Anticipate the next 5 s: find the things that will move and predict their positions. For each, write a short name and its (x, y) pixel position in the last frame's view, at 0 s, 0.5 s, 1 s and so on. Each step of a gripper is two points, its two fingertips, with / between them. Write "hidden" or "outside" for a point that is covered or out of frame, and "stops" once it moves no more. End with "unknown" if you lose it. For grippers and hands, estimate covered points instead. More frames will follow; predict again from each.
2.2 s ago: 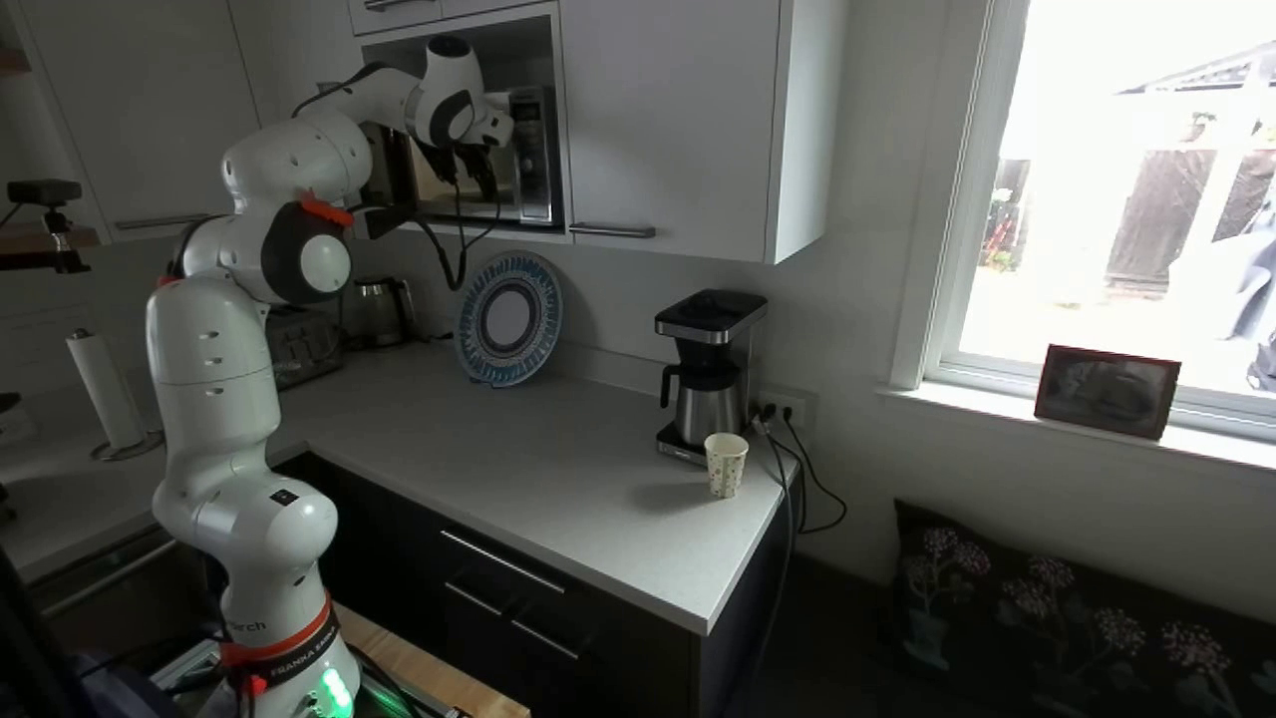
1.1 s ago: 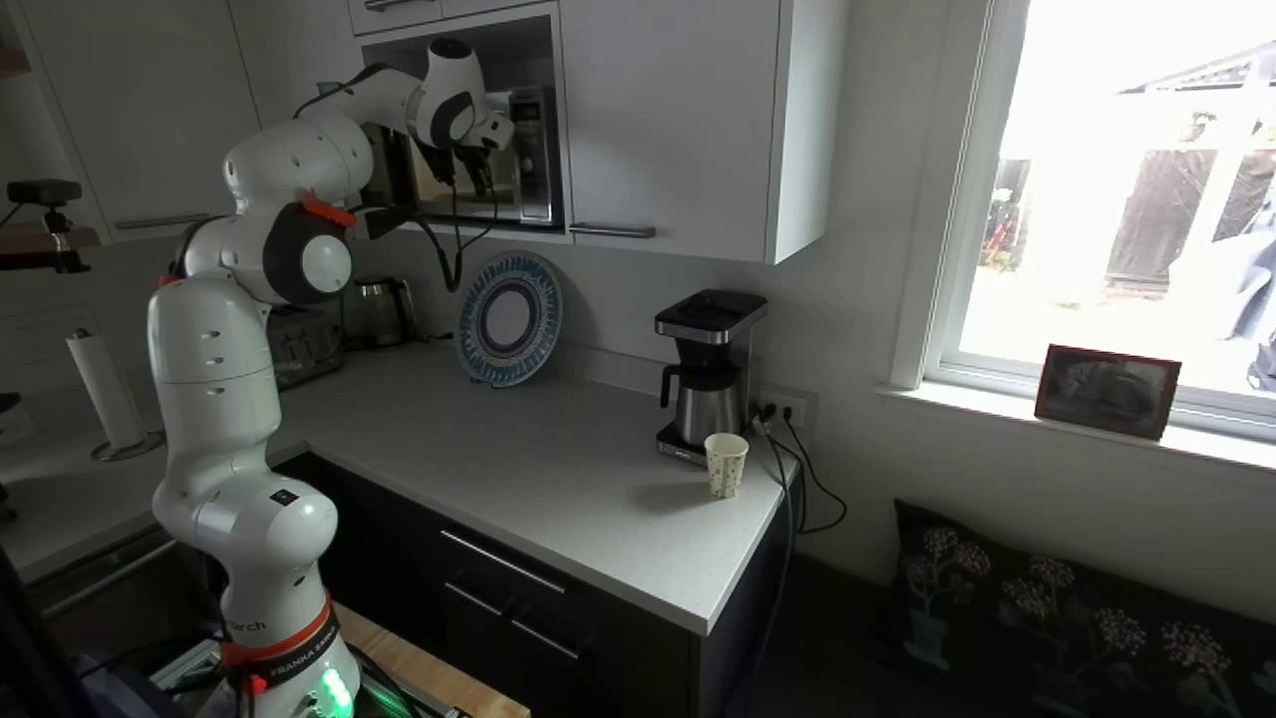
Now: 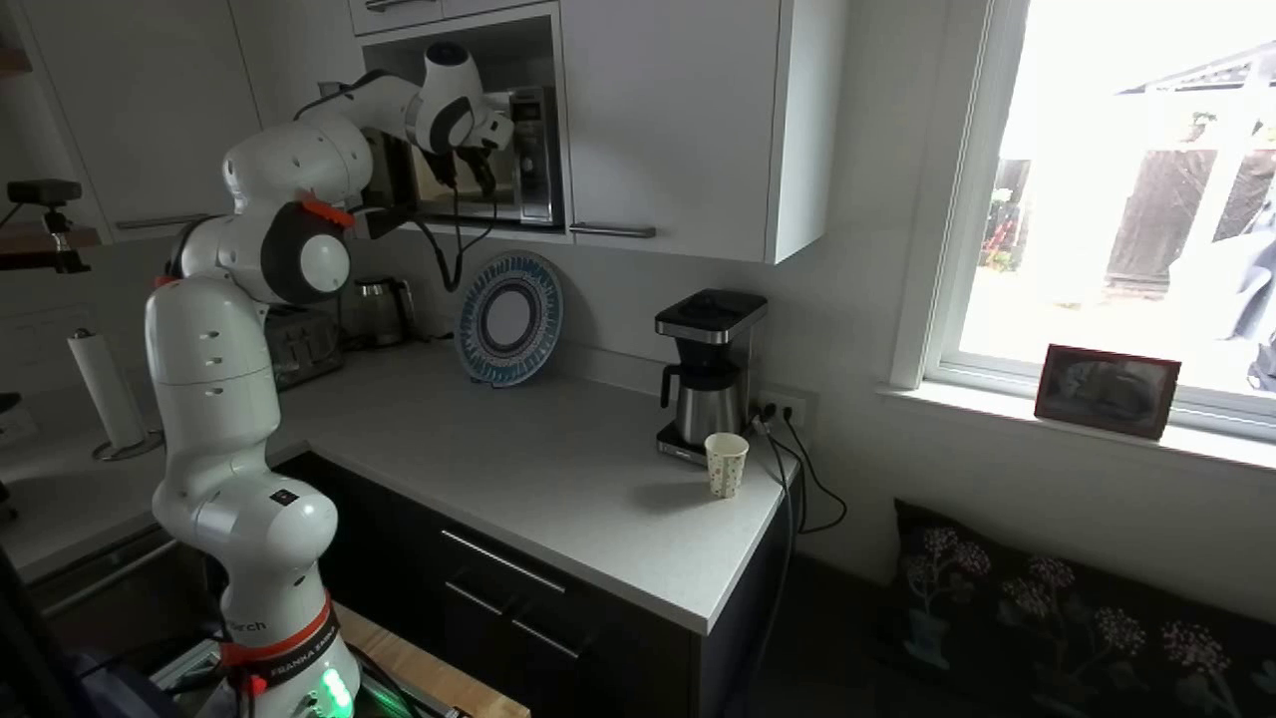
microwave door: (379, 160) (379, 160) (379, 160) (379, 160) (375, 160) (355, 160) (342, 160) stops
gripper: (491, 196)/(484, 184) (488, 190)/(487, 190) (478, 193)/(471, 181) (454, 200)/(437, 170) (415, 191)/(399, 154) (377, 190)/(364, 151) (389, 198)/(375, 161) (449, 203)/(429, 172) (471, 192)/(448, 165) (493, 205)/(469, 183) (501, 193)/(475, 174)

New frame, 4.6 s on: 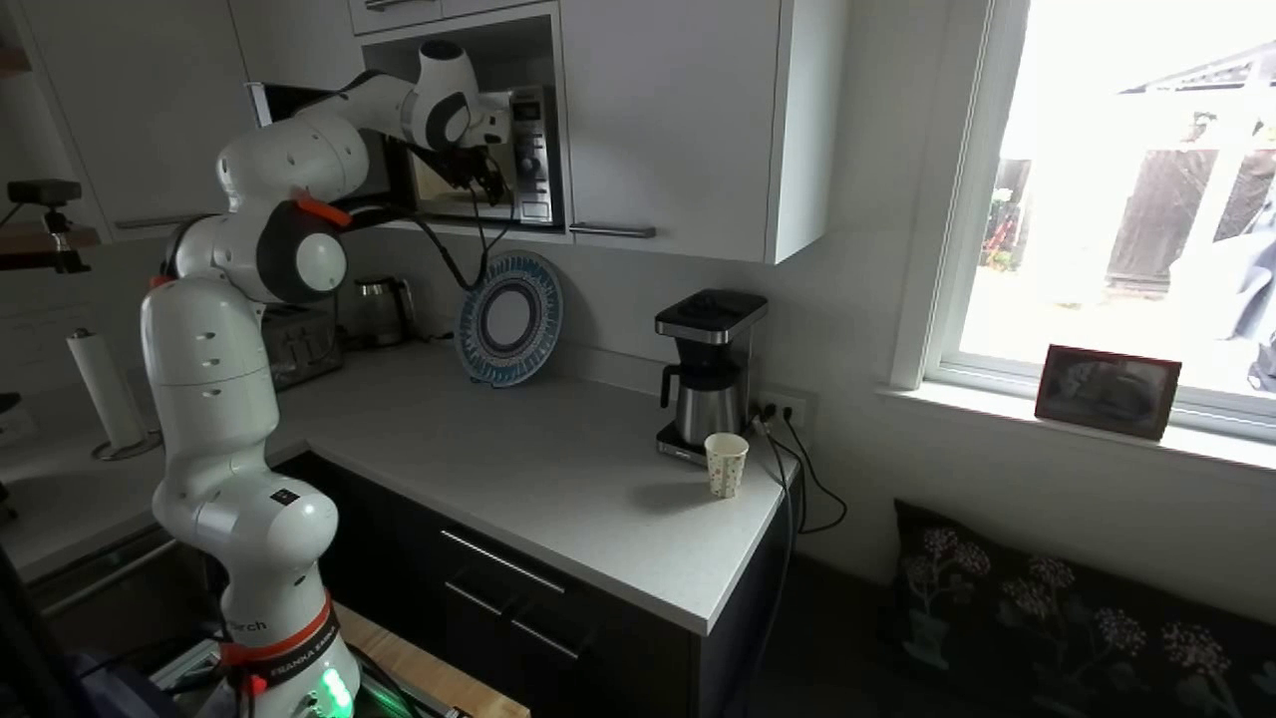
white plate: (467, 193) (467, 193) (467, 193) (467, 193) (467, 193) (467, 193) (466, 191) (465, 188) (440, 182) (439, 200) (461, 221)
gripper: (497, 205)/(472, 184) (501, 191)/(475, 172) (501, 191)/(475, 172) (504, 192)/(477, 174) (508, 193)/(482, 177) (510, 201)/(494, 191) (503, 195)/(502, 194) (495, 189)/(494, 188) (466, 187)/(465, 186) (466, 206)/(465, 205) (480, 229)/(478, 228)

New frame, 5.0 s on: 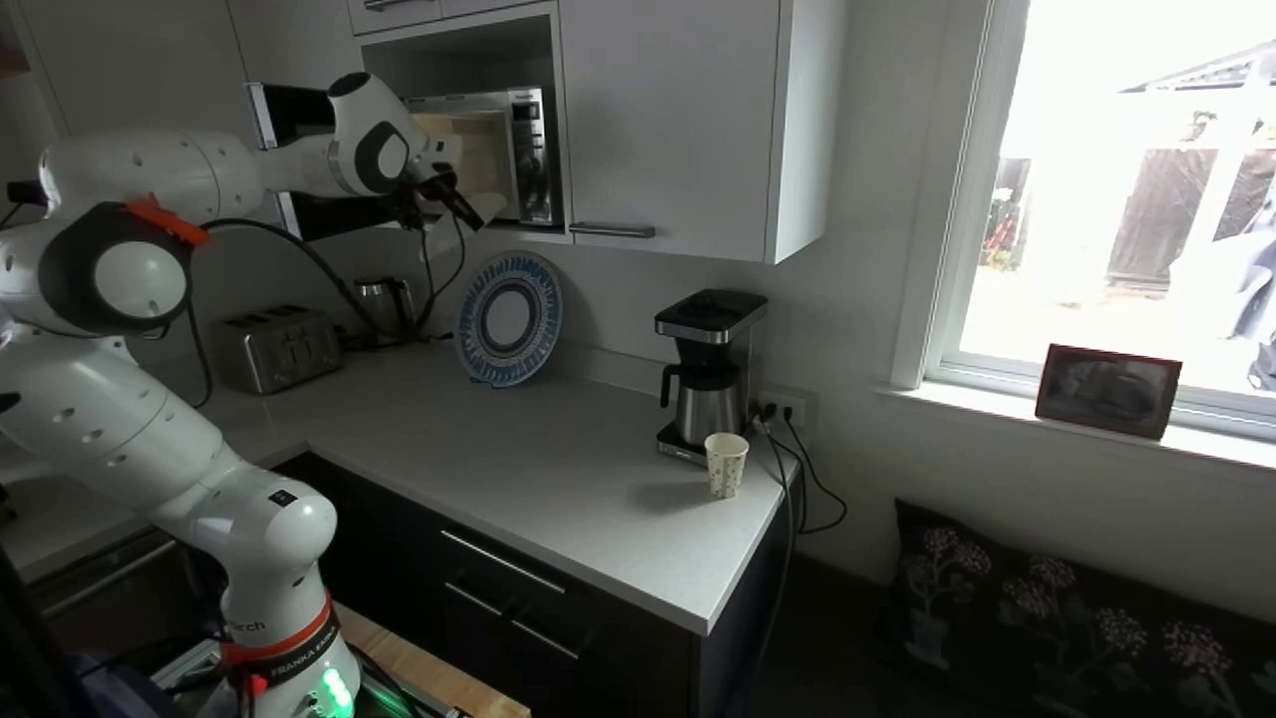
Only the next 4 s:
white plate: (461, 221) (466, 227) (473, 307) (482, 348) (502, 379) (501, 419) (498, 457) stops
gripper: (480, 229)/(478, 228) (482, 234)/(480, 233) (480, 287)/(479, 287) (494, 331)/(493, 330) (517, 370)/(516, 369) (516, 414)/(514, 412) (522, 455)/(517, 449) (540, 469)/(525, 449) (525, 408)/(501, 389)

